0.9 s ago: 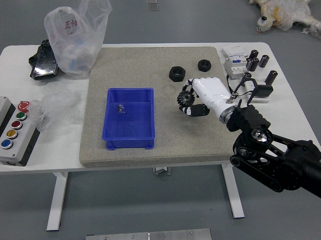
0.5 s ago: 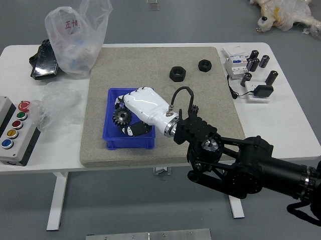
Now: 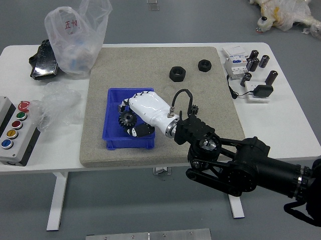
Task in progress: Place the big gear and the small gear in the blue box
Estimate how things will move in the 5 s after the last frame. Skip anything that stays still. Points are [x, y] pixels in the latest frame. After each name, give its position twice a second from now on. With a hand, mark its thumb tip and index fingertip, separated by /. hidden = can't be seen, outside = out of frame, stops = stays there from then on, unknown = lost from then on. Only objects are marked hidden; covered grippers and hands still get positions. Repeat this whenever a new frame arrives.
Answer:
big black gear: [127, 119] [112, 128] [119, 132] stops
white and black robot hand: [126, 129]/[121, 110] [123, 135]/[122, 96] [138, 103]/[146, 64] [188, 96]/[201, 74] [209, 91]/[221, 72] [229, 74]/[241, 57] [242, 65]/[254, 48] [248, 64]/[260, 47] [247, 64]/[259, 47] [224, 81]/[235, 62] [200, 102]/[207, 81]

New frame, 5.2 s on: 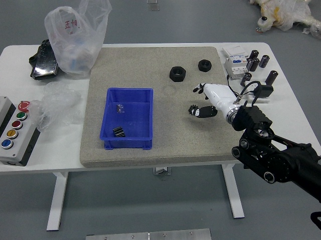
small black gear: [194, 109] [194, 109] [194, 109] [192, 107] [189, 102] [147, 104] [123, 118] [131, 123] [136, 131] stops
white and black robot hand: [190, 112]/[194, 91] [182, 119]/[185, 99] [185, 117]/[188, 98] [186, 113]/[188, 96] [187, 108]/[187, 94] [147, 111]/[144, 97] [124, 125]/[119, 111] [131, 125]/[126, 108] [133, 125]/[130, 96] [183, 80]/[188, 55] [246, 65]/[252, 54]

